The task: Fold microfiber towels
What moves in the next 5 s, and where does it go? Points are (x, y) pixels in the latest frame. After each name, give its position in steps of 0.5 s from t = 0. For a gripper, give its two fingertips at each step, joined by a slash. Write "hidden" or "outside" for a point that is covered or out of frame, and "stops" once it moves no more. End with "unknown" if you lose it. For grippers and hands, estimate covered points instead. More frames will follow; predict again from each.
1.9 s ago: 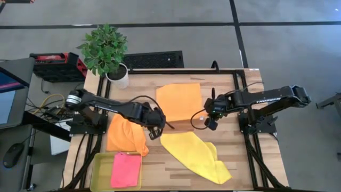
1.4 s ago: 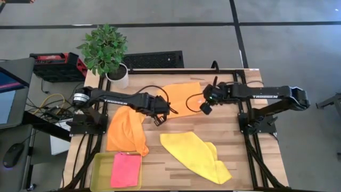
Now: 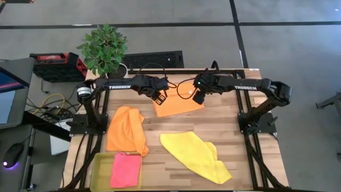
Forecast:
light orange towel: (177, 99) (177, 99) (177, 99) (175, 99) (171, 99) (168, 100) (167, 101) stops
robot's left gripper: (152, 92)/(155, 95) (155, 100)/(158, 104) (155, 103)/(158, 106) (151, 101)/(154, 105) (151, 102)/(154, 106) (151, 104)/(154, 107) (151, 104)/(154, 107) (150, 102)/(153, 105) (150, 102)/(153, 105) (149, 102)/(153, 105) (147, 105)/(150, 109)
robot's right gripper: (197, 92)/(200, 86) (198, 112)/(196, 105) (200, 109)/(199, 104) (194, 102)/(194, 101) (178, 99)/(178, 99) (170, 102)/(170, 101) (166, 100)/(166, 100) (161, 100)/(161, 100) (161, 102)/(161, 100) (161, 108)/(159, 101) (171, 99)/(171, 90)

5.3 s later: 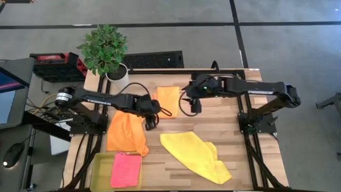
light orange towel: (166, 102) (166, 102) (166, 102) (166, 102) (157, 109) (145, 125) (132, 145) (124, 158) (123, 165) (123, 168) (122, 169)
robot's left gripper: (155, 112)/(156, 117) (161, 113)/(161, 118) (162, 113)/(162, 117) (160, 114)/(160, 117) (153, 118)/(153, 118) (137, 129)/(137, 129) (121, 157)/(121, 157) (119, 173)/(119, 173) (121, 186)/(121, 186) (119, 187)/(119, 187) (118, 186)/(118, 187)
robot's right gripper: (182, 99)/(182, 89) (185, 101)/(185, 92) (184, 101)/(184, 91) (184, 100)/(185, 91) (185, 97)/(185, 88) (186, 94)/(187, 85) (186, 90)/(188, 81) (187, 87)/(189, 78) (186, 95)/(186, 86) (190, 113)/(186, 105) (190, 113)/(186, 105)

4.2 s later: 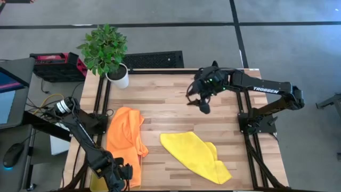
yellow towel: (196, 156) (196, 156) (196, 156) (196, 156) (196, 156) (196, 156) (196, 155) (193, 142) (190, 132) stops
robot's left gripper: (121, 185)/(121, 185) (118, 187)/(118, 187) (116, 184)/(116, 188) (117, 178)/(119, 184) (128, 153)/(131, 157) (130, 148)/(133, 152) (130, 148)/(133, 153) (130, 148)/(133, 153) (138, 133)/(142, 137) (148, 107)/(152, 109) (162, 104)/(166, 106)
robot's right gripper: (187, 104)/(186, 96) (190, 113)/(186, 106) (190, 113)/(186, 105) (190, 115)/(186, 107) (193, 139)/(189, 131) (188, 146)/(184, 139) (189, 145)/(185, 139) (185, 126)/(183, 119) (183, 113)/(182, 106) (191, 100)/(190, 91) (198, 95)/(198, 85)

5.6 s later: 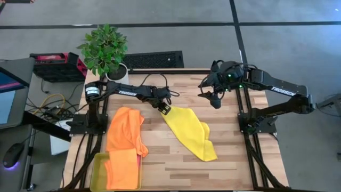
yellow towel: (190, 132) (190, 132) (189, 131) (188, 130) (185, 127) (181, 124) (174, 118) (168, 112) (165, 110) (171, 108) (181, 95)
robot's left gripper: (160, 105)/(163, 108) (162, 106)/(162, 106) (163, 105)/(163, 105) (163, 106)/(163, 106) (163, 101)/(163, 101) (161, 94)/(161, 94) (162, 87)/(162, 87) (161, 80)/(161, 80) (160, 79)/(160, 79) (156, 79)/(156, 79) (153, 75)/(153, 75)
robot's right gripper: (198, 95)/(198, 86) (199, 93)/(199, 85) (193, 98)/(193, 90) (175, 107)/(173, 101) (175, 114)/(172, 108) (183, 121)/(180, 115) (182, 124)/(179, 119) (182, 125)/(178, 119) (178, 121)/(177, 118) (187, 110)/(187, 110) (200, 84)/(200, 84)

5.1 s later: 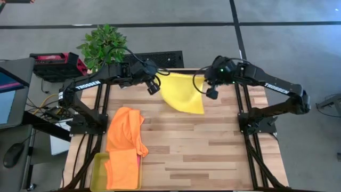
yellow towel: (183, 92) (181, 75) (184, 79) (184, 96) (185, 108) (185, 108) (185, 106) stops
robot's left gripper: (154, 73)/(154, 73) (156, 59)/(156, 59) (160, 74)/(160, 74) (156, 107)/(156, 107) (157, 128)/(157, 128) (158, 113)/(158, 113) (160, 101)/(160, 101) (161, 94)/(161, 94) (162, 93)/(162, 93) (161, 97)/(163, 101) (166, 109)/(166, 114)
robot's right gripper: (202, 80)/(202, 80) (202, 57)/(202, 57) (208, 75)/(208, 74) (205, 106)/(205, 106) (209, 127)/(209, 127) (207, 114)/(207, 114) (206, 103)/(206, 103) (206, 95)/(206, 95) (206, 98)/(207, 96) (205, 104)/(206, 99) (205, 115)/(204, 110)

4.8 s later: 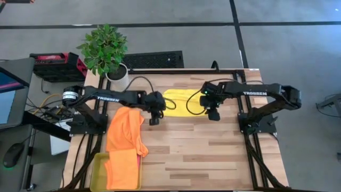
yellow towel: (185, 103) (185, 103) (185, 103) (184, 103) (180, 102) (174, 103) (170, 104) stops
robot's left gripper: (163, 109)/(163, 114) (166, 112)/(167, 117) (167, 112)/(167, 117) (166, 110)/(167, 115) (164, 108)/(165, 113) (160, 105)/(162, 110) (157, 102)/(159, 107) (155, 101)/(157, 106) (154, 102)/(156, 106) (154, 106)/(155, 111) (159, 113)/(159, 118)
robot's right gripper: (205, 114)/(204, 108) (206, 116)/(205, 111) (206, 116)/(205, 110) (208, 110)/(207, 110) (193, 101)/(193, 100) (180, 100)/(180, 100) (167, 102)/(166, 101) (163, 102)/(163, 101) (160, 103)/(158, 99) (163, 102)/(161, 94) (174, 99)/(173, 91)

